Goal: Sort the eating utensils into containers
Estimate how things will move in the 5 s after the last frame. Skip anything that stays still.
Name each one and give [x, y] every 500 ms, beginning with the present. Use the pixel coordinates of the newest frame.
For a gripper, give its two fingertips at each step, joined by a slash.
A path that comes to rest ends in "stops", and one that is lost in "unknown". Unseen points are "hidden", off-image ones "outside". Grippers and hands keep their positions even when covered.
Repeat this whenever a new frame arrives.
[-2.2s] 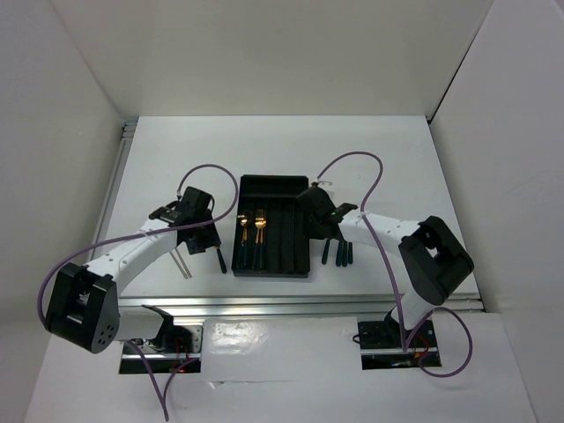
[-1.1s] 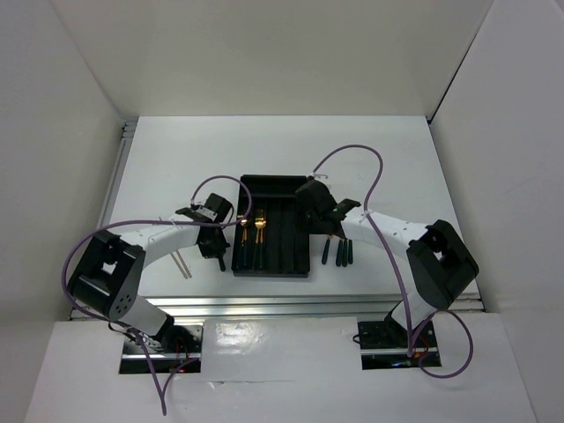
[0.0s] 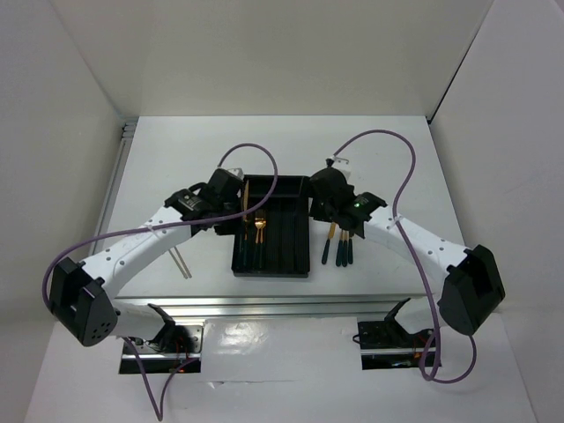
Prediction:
gold knife with dark green handle: [244, 214] [267, 226] [275, 235] [272, 241] stops
silver chopstick: [175, 248] [175, 248] [175, 248] [175, 248] [175, 248] [175, 248] [175, 248] [175, 248] [175, 248] [179, 244] [184, 240]
robot's left gripper: [244, 231]/[244, 231] [267, 237]/[267, 237] [274, 246]/[274, 246] [272, 251]/[272, 251] [273, 243]/[277, 243] [211, 213]/[225, 207] [180, 263]/[190, 255] [181, 260]/[190, 253] [181, 264]/[189, 257] [187, 254]/[190, 252] [192, 248]/[194, 247]
robot's right gripper: [299, 206]/[329, 212] [323, 204]/[352, 214] [321, 207]/[350, 216] [320, 210]/[349, 218] [319, 210]/[348, 218] [316, 213]/[344, 221] [311, 214]/[339, 220] stops

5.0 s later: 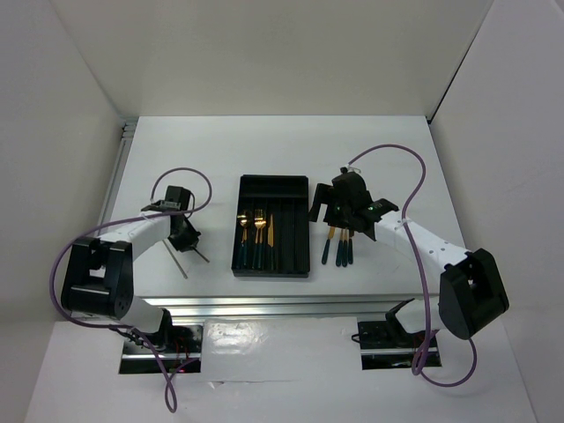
silver chopstick: [184, 240] [189, 237] [209, 230] [250, 208] [281, 224] [286, 235] stops
robot's left gripper: [192, 248]/[194, 247] [196, 247]/[196, 247] [204, 244]/[204, 244] [253, 218]/[253, 218] [283, 238]/[283, 238] [285, 241]/[285, 241] [286, 248]/[286, 248] stops
robot's right gripper: [310, 215]/[338, 221] [310, 214]/[338, 220] [311, 211]/[339, 218] [320, 208]/[348, 217] [326, 209]/[354, 218] [328, 211]/[355, 220] [328, 211]/[355, 220] [327, 213]/[355, 222] [326, 213]/[354, 222] [326, 214]/[353, 223] [326, 218]/[353, 227]

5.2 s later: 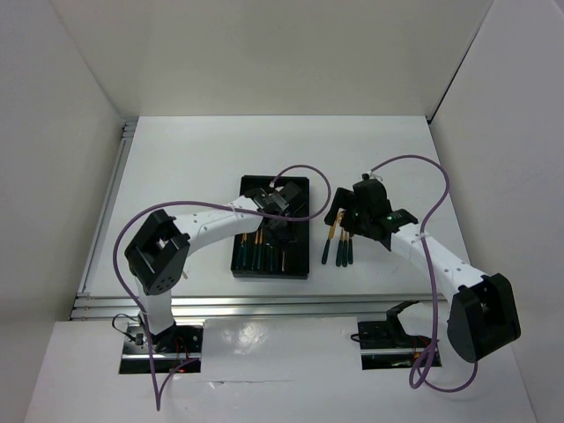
silver chopstick: [169, 250] [169, 250] [169, 250] [169, 250] [169, 250] [169, 250] [169, 250] [170, 249] [171, 247] [180, 240] [220, 217]
robot's left gripper: [285, 247]/[285, 247] [285, 247]/[285, 247] [282, 248]/[282, 248] [282, 250]/[282, 250] [280, 249]/[285, 249] [226, 209]/[233, 206] [177, 266]/[184, 260] [175, 267]/[179, 263] [181, 258]/[181, 258] [187, 259]/[187, 259] [221, 226]/[221, 226]

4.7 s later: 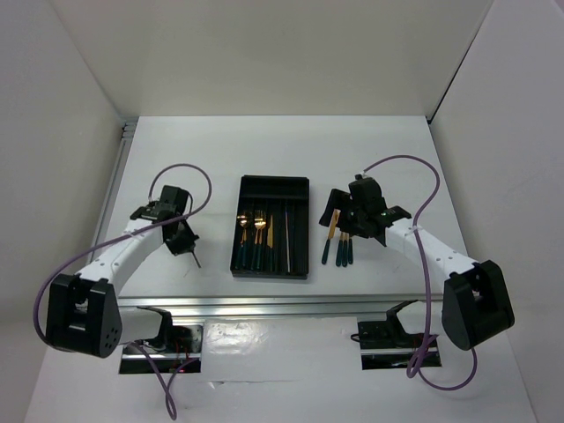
silver chopstick: [184, 236] [242, 205] [269, 219] [283, 232] [282, 238] stops
robot's left gripper: [192, 249]/[192, 249] [244, 224]/[244, 224] [281, 233]/[281, 233] [282, 243]/[282, 243] [282, 249]/[282, 249] [284, 253]/[284, 253] [283, 254]/[283, 254] [280, 256]/[280, 256] [284, 238]/[290, 238] [227, 219]/[238, 216] [225, 227]/[234, 225]

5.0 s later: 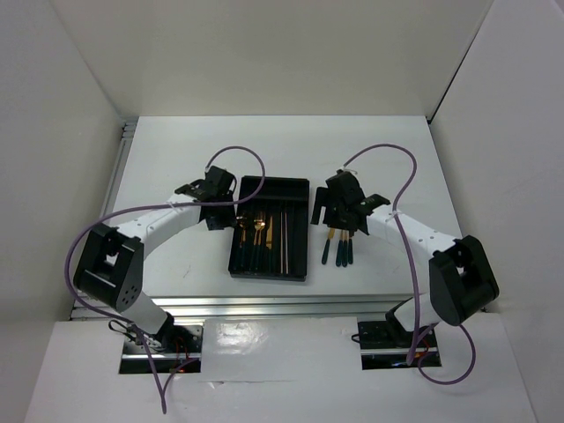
gold knife with dark green handle: [330, 238] [330, 238] [330, 238] [330, 238] [330, 238] [324, 234] [313, 216] [283, 219] [272, 226] [266, 238] [265, 239]
robot's right gripper: [313, 220]/[339, 225] [318, 227]/[344, 233] [319, 233]/[345, 239] [321, 238]/[338, 242] [319, 242]/[331, 245] [323, 241]/[324, 241] [316, 230]/[319, 231] [283, 223]/[287, 223] [270, 230]/[274, 230] [264, 244]/[268, 244] [260, 242]/[275, 243]

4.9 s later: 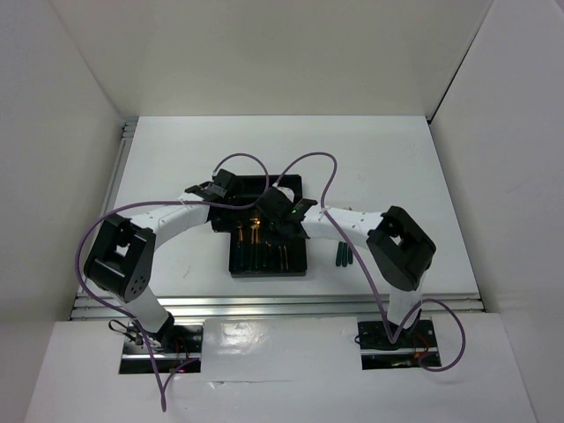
gold spoon with dark green handle: [341, 239] [341, 239] [341, 239] [340, 238] [328, 230] [299, 218] [278, 219] [268, 224] [258, 230] [248, 233] [242, 236]
robot's right gripper: [260, 242]/[274, 243] [277, 221]/[294, 223] [331, 241]/[344, 245] [332, 251]/[343, 254] [329, 244]/[331, 245] [312, 222]/[317, 223] [278, 240]/[282, 240] [256, 239]/[260, 240] [248, 243]/[252, 245] [239, 248]/[243, 250] [235, 248]/[241, 250]

